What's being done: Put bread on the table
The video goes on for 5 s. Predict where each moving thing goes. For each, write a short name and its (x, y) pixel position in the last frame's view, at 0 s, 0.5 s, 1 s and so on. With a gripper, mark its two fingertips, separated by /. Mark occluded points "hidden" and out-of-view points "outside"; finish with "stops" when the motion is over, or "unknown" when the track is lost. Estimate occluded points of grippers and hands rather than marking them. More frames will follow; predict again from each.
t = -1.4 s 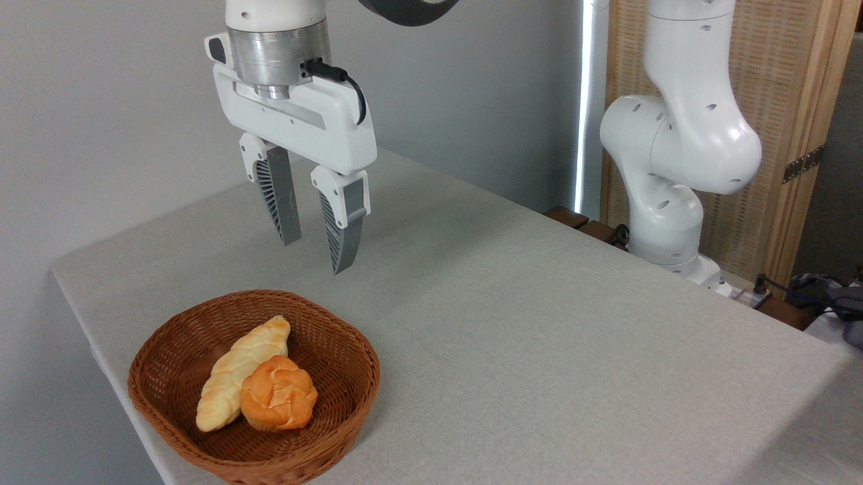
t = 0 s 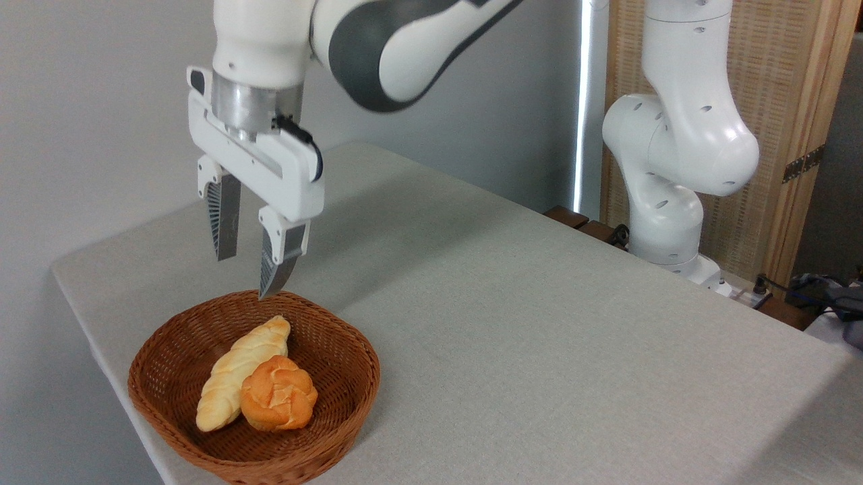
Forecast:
round orange bread roll: (278, 395) (278, 395) (278, 395) (278, 395) (277, 395) (277, 396) (276, 397) (276, 398) (264, 385) (306, 311) (358, 295)
robot gripper: (222, 259)/(264, 298) (236, 296)/(273, 332) (249, 334)/(282, 367) (263, 372)/(291, 401) (263, 377)/(289, 406) (264, 382)/(286, 411) (265, 387)/(283, 411) (268, 391)/(282, 408) (255, 375)/(269, 392) (294, 302)/(313, 317) (346, 286)/(365, 301)

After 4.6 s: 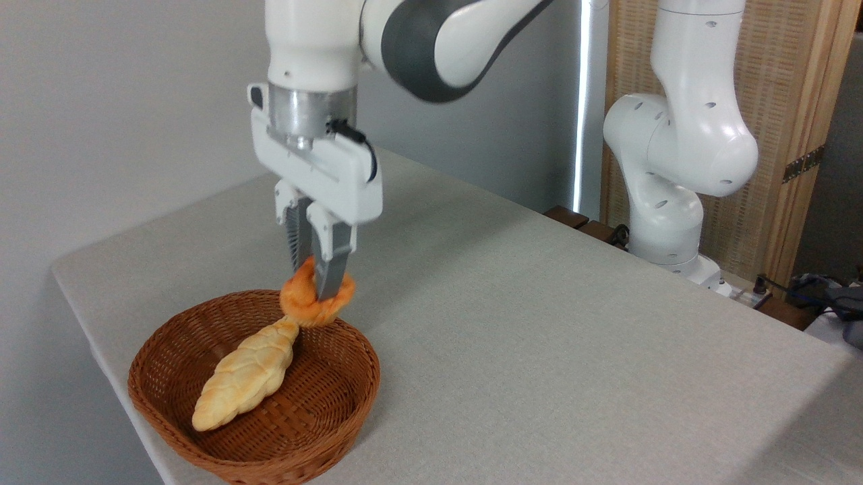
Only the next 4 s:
round orange bread roll: (317, 294) (368, 296) (398, 303) (415, 314) (412, 315) stops
robot gripper: (305, 284)/(325, 299) (356, 286)/(375, 302) (384, 291)/(407, 311) (396, 298)/(426, 323) (358, 279)/(393, 308) (319, 260)/(360, 293) (290, 244)/(334, 278) (297, 238)/(340, 269) (303, 232)/(345, 260)

